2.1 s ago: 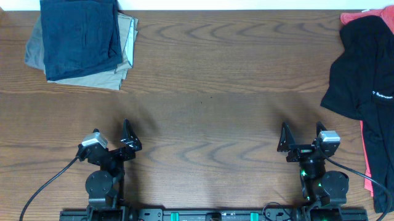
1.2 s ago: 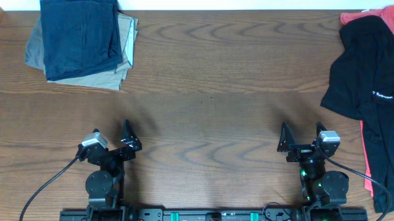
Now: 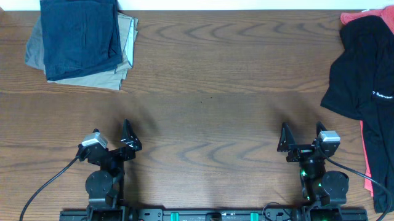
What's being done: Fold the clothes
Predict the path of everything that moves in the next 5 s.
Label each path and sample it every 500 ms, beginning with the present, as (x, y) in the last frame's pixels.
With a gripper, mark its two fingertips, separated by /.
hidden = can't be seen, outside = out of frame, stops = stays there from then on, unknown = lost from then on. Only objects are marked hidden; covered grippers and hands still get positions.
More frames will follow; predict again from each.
black t-shirt: (369, 95) (369, 95) (369, 95) (369, 95) (369, 95) (369, 95) (370, 95) (370, 95) (368, 97) (339, 105) (264, 114)
robot's right gripper: (285, 123)/(317, 123) (262, 137)/(276, 131) (264, 154)/(271, 131) (284, 105)/(313, 106) (298, 76)/(333, 79) (327, 87)/(357, 96) (319, 101)/(341, 108) (327, 105)/(340, 110) (336, 98)/(336, 98) (292, 37)/(292, 37) (188, 70)/(190, 69)

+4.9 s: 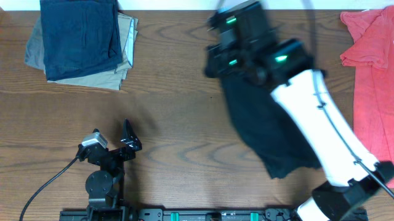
black t-shirt: (272, 114) (243, 117) (242, 114) (242, 111) (241, 108) (239, 100) (236, 92) (233, 85) stops
robot's right gripper: (209, 55)/(209, 55) (186, 89)/(201, 82) (269, 49)/(306, 51) (283, 61)/(311, 66) (279, 77)/(297, 80) (283, 72)/(283, 72) (239, 15)/(239, 15) (204, 24)/(231, 22) (252, 26)/(283, 31) (266, 26)/(301, 34) (309, 75)/(348, 89)

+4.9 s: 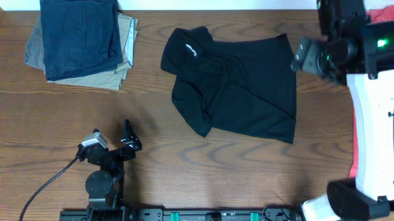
black t-shirt: (233, 85) (233, 85) (233, 85) (233, 85) (233, 85) (233, 85) (233, 85) (233, 85) (230, 88) (226, 90) (223, 92)
robot's left gripper: (97, 129)/(126, 121) (97, 129)/(126, 121) (97, 129)/(126, 121) (108, 127)/(134, 121) (131, 125)/(157, 128) (153, 109)/(184, 118) (188, 107)/(213, 120) (196, 115)/(208, 120) (201, 117)/(202, 117) (171, 102)/(172, 102) (145, 119)/(167, 122)
robot's right gripper: (304, 62)/(344, 75) (314, 97)/(343, 115) (297, 115)/(322, 133) (293, 121)/(317, 139) (292, 122)/(315, 140) (285, 122)/(308, 139) (284, 123)/(308, 139) (284, 125)/(307, 139) (284, 125)/(307, 140) (284, 127)/(307, 140) (283, 130)/(307, 144)

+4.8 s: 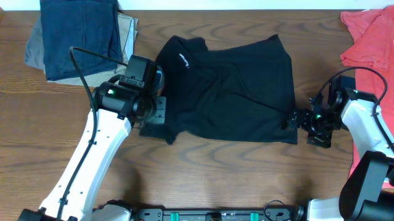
robot's left gripper: (151, 111)/(162, 113) (142, 124)/(172, 128) (129, 127)/(157, 127) (127, 138)/(148, 135) (123, 150)/(141, 145) (135, 143)/(136, 143) (138, 141)/(139, 141) stops
robot's right gripper: (284, 127)/(307, 141) (284, 130)/(308, 144) (281, 132)/(308, 144) (279, 131)/(306, 142) (280, 128)/(306, 140) (288, 130)/(313, 141) (286, 126)/(308, 137) (282, 137)/(302, 149) (291, 143)/(294, 145) (281, 135)/(304, 150) (291, 139)/(293, 141)

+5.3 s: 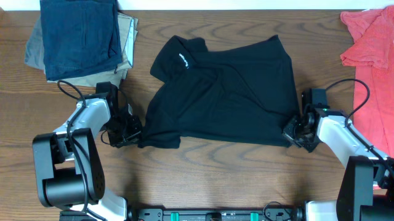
black t-shirt: (223, 95) (224, 99) (231, 132) (237, 156) (239, 60) (237, 23) (240, 40) (244, 66) (247, 89) (246, 96) (249, 101)
robot's left gripper: (139, 142)/(140, 142) (138, 142)/(138, 142) (104, 134)/(105, 134) (88, 108)/(89, 108) outside outside (143, 70)/(143, 69) (142, 82)/(142, 82) (178, 113)/(179, 113) (173, 141)/(173, 141) (181, 155)/(181, 156)
robot's right gripper: (292, 140)/(292, 140) (307, 137)/(307, 137) (349, 113)/(349, 113) (376, 95)/(376, 95) (360, 10)/(360, 10) outside (322, 85)/(322, 85) (339, 91)/(339, 91) (359, 109)/(359, 109) (356, 122)/(356, 122) (359, 132)/(359, 132)

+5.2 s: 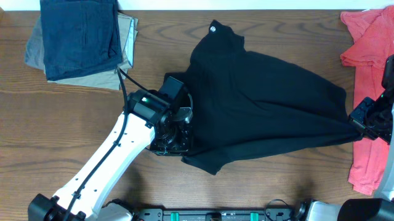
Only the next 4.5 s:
black t-shirt: (251, 103) (252, 100) (252, 96) stops
robot's left gripper: (186, 154)/(187, 154) (183, 136)/(184, 137) (187, 111)/(188, 111) (192, 103)/(192, 103) (193, 95)/(194, 95) (194, 87)/(197, 87) (182, 101)/(199, 103) (206, 128)/(222, 129) stops
robot's right gripper: (364, 134)/(364, 134) (357, 130)/(357, 130) (352, 126)/(352, 126) (350, 123)/(350, 124) (343, 129)/(346, 133) (340, 117)/(351, 132) (326, 113)/(350, 135) (318, 119)/(342, 140) stops

